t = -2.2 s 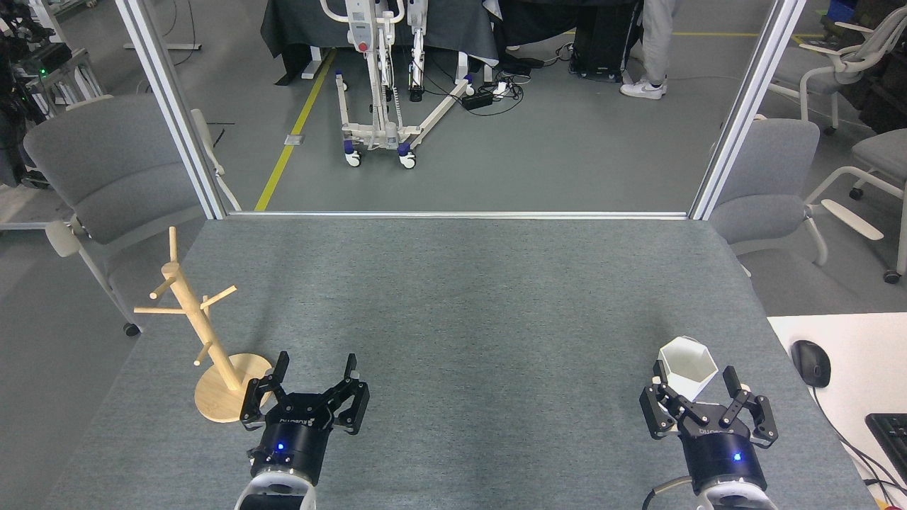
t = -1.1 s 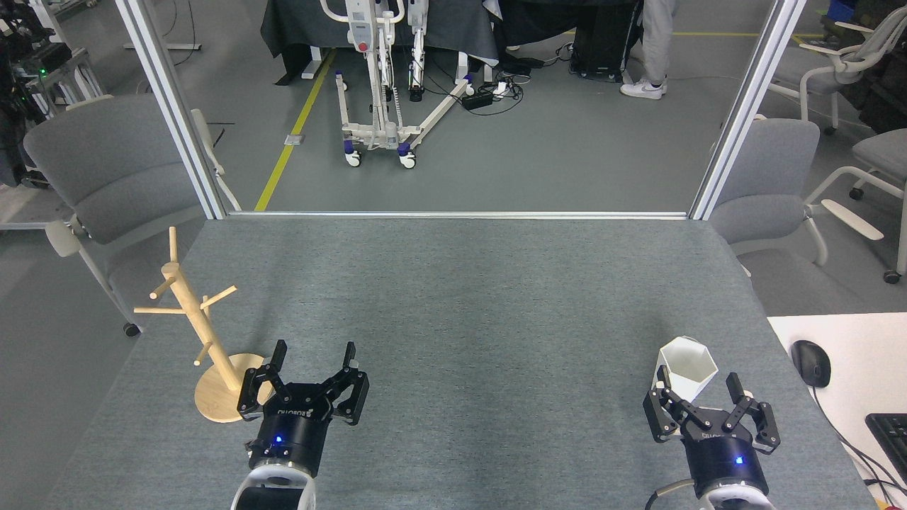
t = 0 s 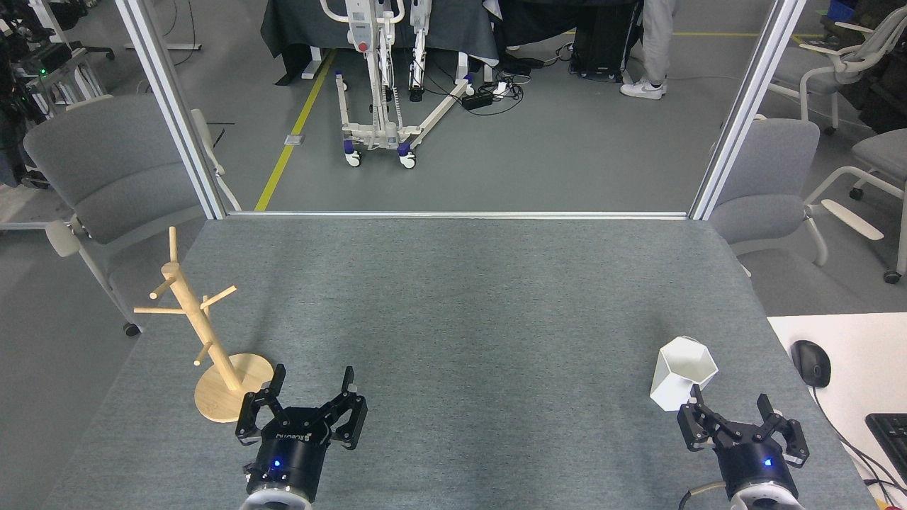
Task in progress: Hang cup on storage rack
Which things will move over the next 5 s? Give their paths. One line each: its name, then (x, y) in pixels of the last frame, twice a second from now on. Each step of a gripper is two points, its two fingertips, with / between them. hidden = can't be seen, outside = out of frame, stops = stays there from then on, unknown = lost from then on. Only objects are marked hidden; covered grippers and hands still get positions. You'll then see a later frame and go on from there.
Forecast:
robot's right gripper: (761, 400)/(699, 392) (749, 397)/(687, 392) (743, 388)/(683, 387) (737, 386)/(680, 386) (727, 384)/(670, 384) (722, 384)/(665, 385) (720, 378)/(664, 379) (714, 367)/(660, 367) (712, 366)/(658, 366) (699, 368)/(646, 371) (695, 364)/(642, 369)

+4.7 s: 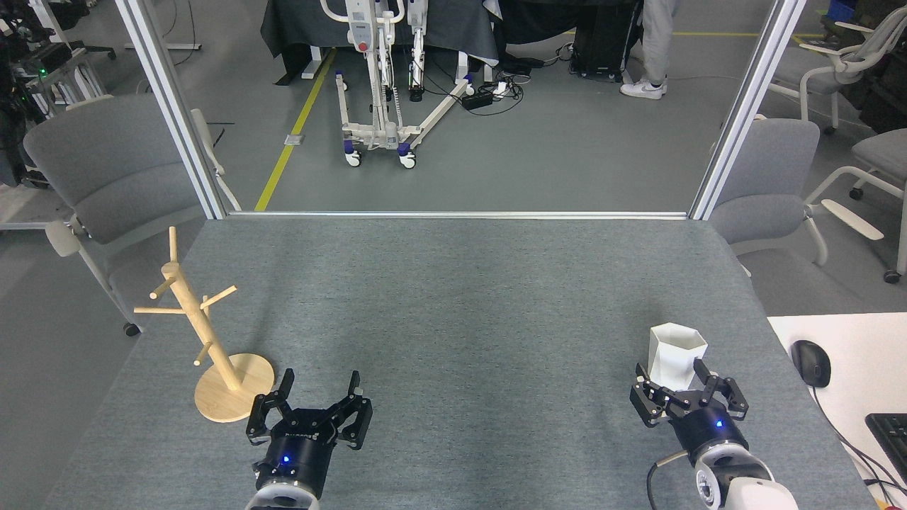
robot's left gripper: (297, 369)/(356, 372) (295, 372)/(355, 374) (283, 375)/(344, 375) (280, 377)/(340, 376) (272, 377)/(332, 374) (275, 380)/(334, 377) (269, 366)/(329, 362) (270, 342)/(332, 339) stops
robot's right gripper: (696, 365)/(643, 370) (697, 364)/(644, 369) (711, 368)/(656, 371) (721, 372)/(666, 373) (725, 367)/(670, 367) (715, 366)/(661, 366) (713, 360)/(659, 360) (712, 355)/(658, 354) (709, 352)/(655, 351) (706, 356)/(652, 356) (701, 359)/(649, 359)

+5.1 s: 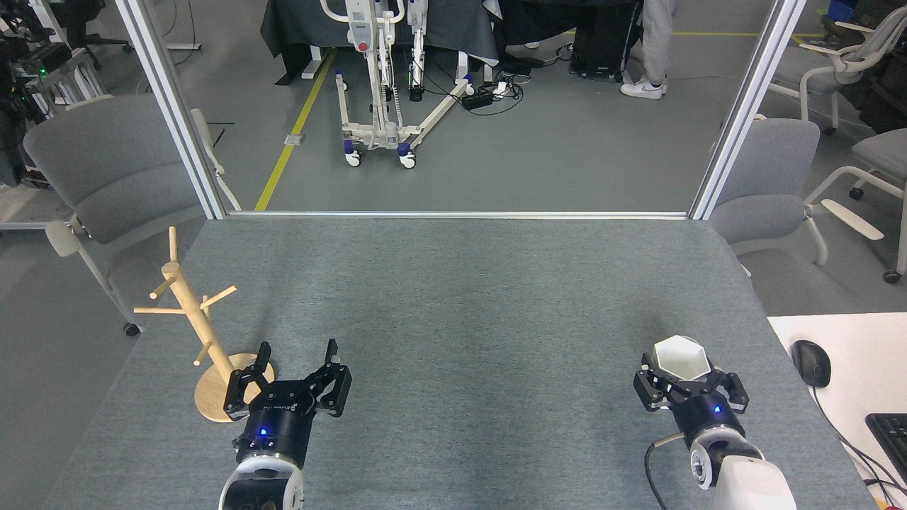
white hexagonal cup: (677, 373) (680, 360) (696, 316) (673, 275) (596, 265) (531, 277) (515, 284) (489, 302) (479, 309) (466, 309) (431, 356)
robot's left gripper: (273, 342)/(334, 340) (272, 339)/(333, 337) (270, 341)/(331, 339) (307, 338)/(368, 348) (434, 322)/(491, 359) (490, 309)/(538, 355) (493, 301)/(538, 348) (472, 293)/(517, 334) (493, 324)/(493, 324) (471, 320)/(471, 320) (443, 364)/(443, 364)
robot's right gripper: (698, 359)/(650, 359) (689, 356)/(657, 356) (716, 302)/(679, 302) (709, 256)/(667, 250) (621, 250)/(579, 240) (553, 268)/(512, 260) (539, 275)/(499, 267) (514, 292)/(475, 285) (506, 304)/(456, 296) (510, 298)/(443, 290) (544, 224)/(470, 207)

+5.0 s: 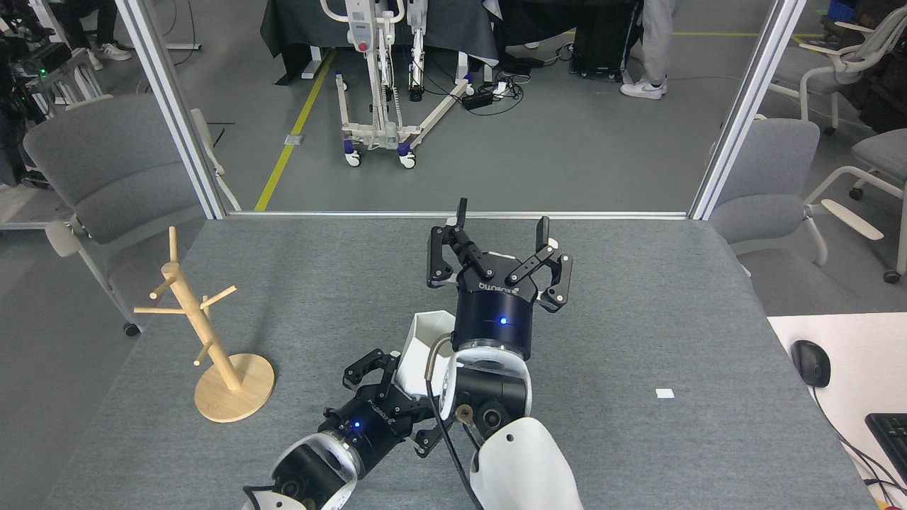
white hexagonal cup: (431, 356) (368, 392) (227, 439) (102, 424) (53, 383) (62, 347) (87, 335) (113, 332) (125, 335) (114, 332) (104, 336)
robot's left gripper: (443, 364)/(443, 364) (385, 395)/(385, 395) (254, 433)/(254, 433) (118, 425)/(118, 425) (76, 381)/(76, 381) (88, 349)/(88, 349) (111, 336)/(111, 336) (133, 334)/(133, 334) (145, 338)/(145, 338) (137, 336)/(137, 336) (125, 337)/(125, 337)
robot's right gripper: (544, 224)/(470, 207) (698, 259)/(634, 236) (715, 350)/(653, 343) (694, 367)/(631, 363) (693, 362)/(630, 359) stops

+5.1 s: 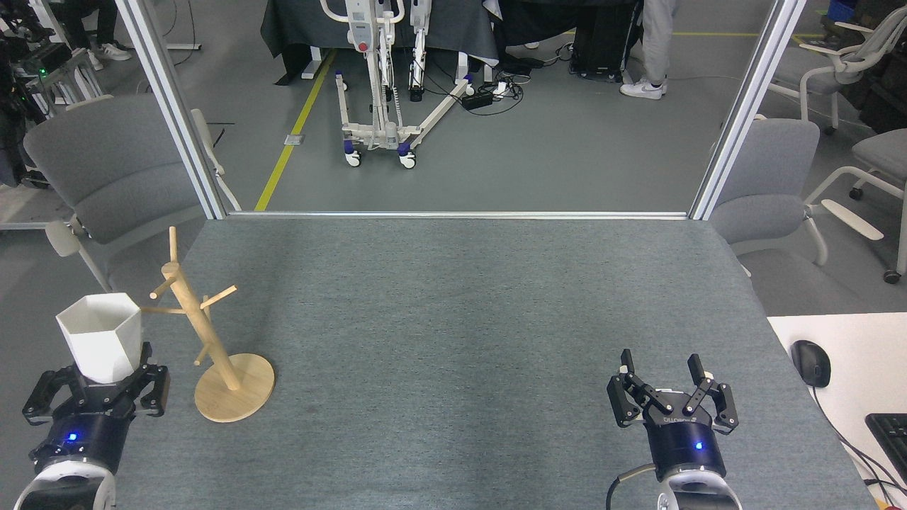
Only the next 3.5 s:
white hexagonal cup: (102, 337) (110, 343) (131, 339) (145, 348) (156, 346) (165, 341) stops
robot's left gripper: (125, 338)/(125, 338) (133, 344)/(133, 344) (148, 342)/(148, 342) (157, 353)/(173, 354) (135, 361)/(195, 363) (153, 375)/(214, 376) (222, 394)/(278, 393) (342, 325)/(397, 331)
robot's right gripper: (691, 359)/(629, 356) (690, 360)/(627, 357) (687, 360)/(625, 356) (686, 359)/(624, 355) (686, 359)/(624, 355) (685, 361)/(624, 357) (676, 357)/(615, 355) (670, 348)/(609, 346)

